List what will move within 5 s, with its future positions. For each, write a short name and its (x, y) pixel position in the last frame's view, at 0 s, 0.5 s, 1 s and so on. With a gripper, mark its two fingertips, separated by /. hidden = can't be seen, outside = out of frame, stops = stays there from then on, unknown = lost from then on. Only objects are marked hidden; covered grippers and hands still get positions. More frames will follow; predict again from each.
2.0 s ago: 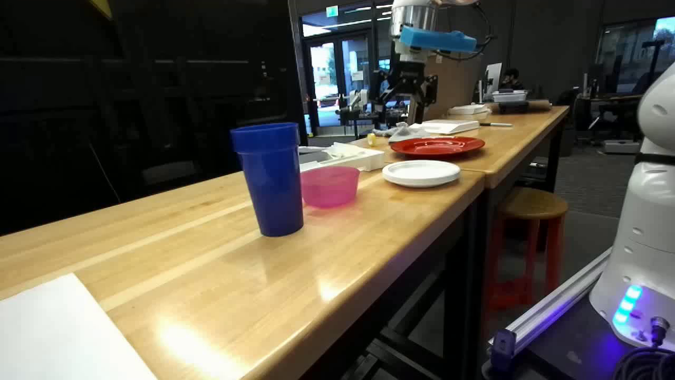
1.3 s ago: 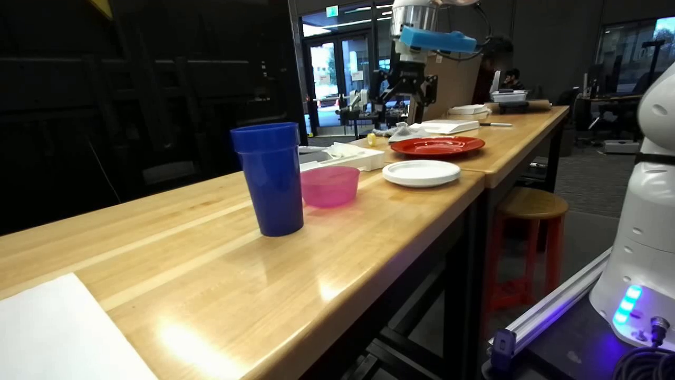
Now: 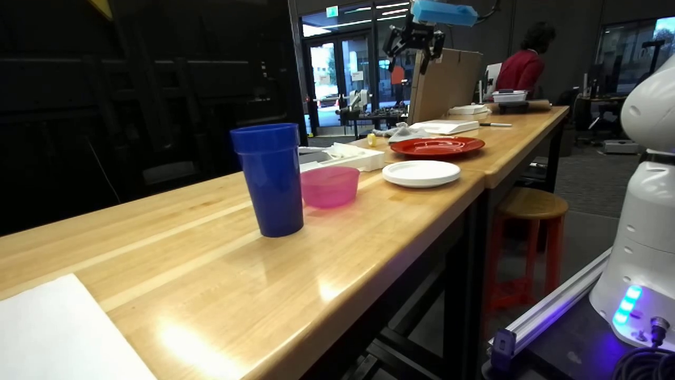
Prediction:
gripper: (420, 74)/(391, 73) (414, 79)/(385, 76) (420, 65)/(390, 62) (420, 50)/(391, 48) (412, 61)/(386, 60) (414, 74)/(388, 74) (414, 81)/(390, 81) (411, 95)/(387, 95) (410, 102)/(387, 102) (412, 109)/(390, 110) (413, 111)/(390, 111)

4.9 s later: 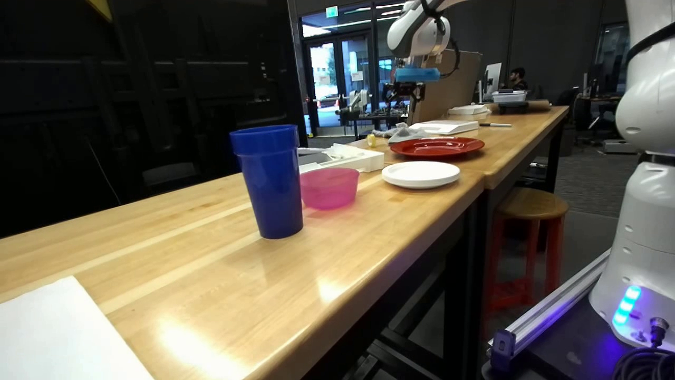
grey cloth: (402, 133) (402, 133) (402, 133) (402, 133) (402, 133) (402, 133) (402, 134) (401, 133) (398, 131) (394, 125) (388, 118)
gripper: (413, 110)/(390, 111) (411, 113)/(388, 114) (412, 123)/(389, 124) (412, 125)/(390, 126) (414, 126)/(392, 128) (413, 131)/(392, 133) (407, 136)/(398, 137) (404, 134)/(402, 134) (400, 126)/(399, 126) (397, 112)/(395, 112) (394, 98)/(393, 98)

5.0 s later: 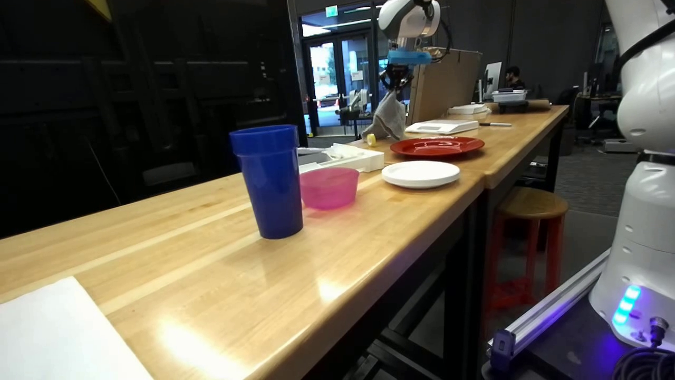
grey cloth: (388, 118) (389, 113) (391, 109) (398, 109) (407, 113) (416, 118) (420, 121) (419, 117) (420, 111) (424, 117) (429, 127)
gripper: (394, 98)/(393, 98) (395, 90)/(393, 90) (396, 83)/(395, 83) (403, 83)/(402, 83) (415, 90)/(413, 90) (426, 94)/(424, 95) (425, 97)/(424, 98) (424, 95)/(423, 95) (425, 84)/(423, 84) (429, 92)/(428, 92) (436, 105)/(434, 105)

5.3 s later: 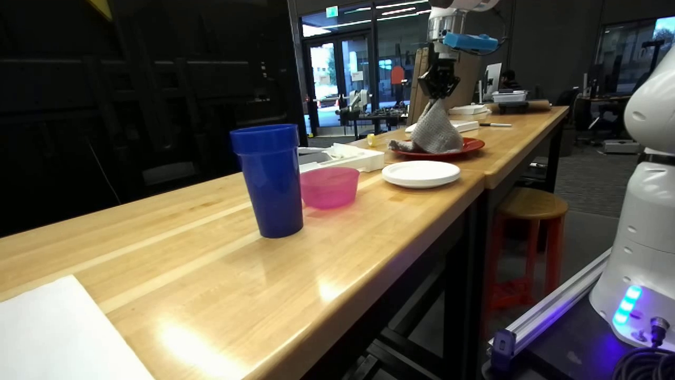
gripper: (436, 113)/(435, 113) (435, 121)/(434, 121) (430, 125)/(428, 125) (424, 130)/(423, 130) (426, 141)/(425, 141) (426, 141)/(425, 142) (428, 149)/(427, 149) (435, 148)/(433, 148) (440, 146)/(439, 147) (436, 149)/(435, 149) (428, 152)/(426, 152)

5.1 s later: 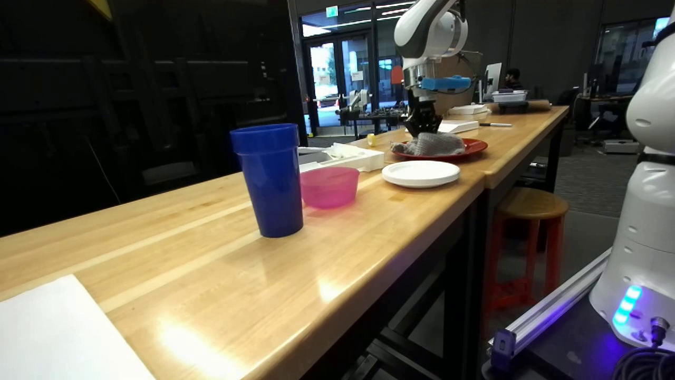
gripper: (427, 152)/(426, 152) (421, 151)/(420, 151) (419, 149)/(418, 149) (421, 148)/(420, 149) (432, 148)/(431, 148) (438, 149)/(436, 150) (434, 150)/(433, 150) (427, 149)/(426, 149) (431, 136)/(430, 136) (434, 120)/(433, 121) (453, 117)/(451, 118)

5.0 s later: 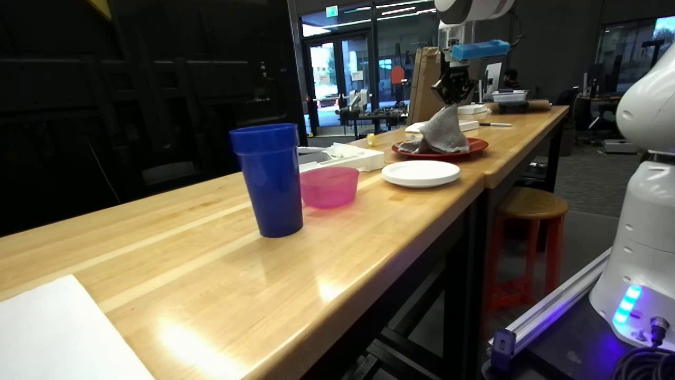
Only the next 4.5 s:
grey cloth: (439, 134) (437, 140) (433, 142) (431, 141) (431, 138) (431, 141) (428, 145) (421, 145) stops
red plate: (440, 148) (440, 148) (436, 148) (433, 149) (431, 149) (431, 149) (431, 149) (426, 149) stops
gripper: (453, 117)/(451, 118) (460, 137)/(459, 137) (459, 149)/(457, 149) (454, 148)/(453, 148) (453, 134)/(452, 134) (452, 136)/(450, 136) (447, 153)/(445, 153) (436, 155)/(435, 155) (427, 154)/(425, 155) (432, 154)/(431, 154)

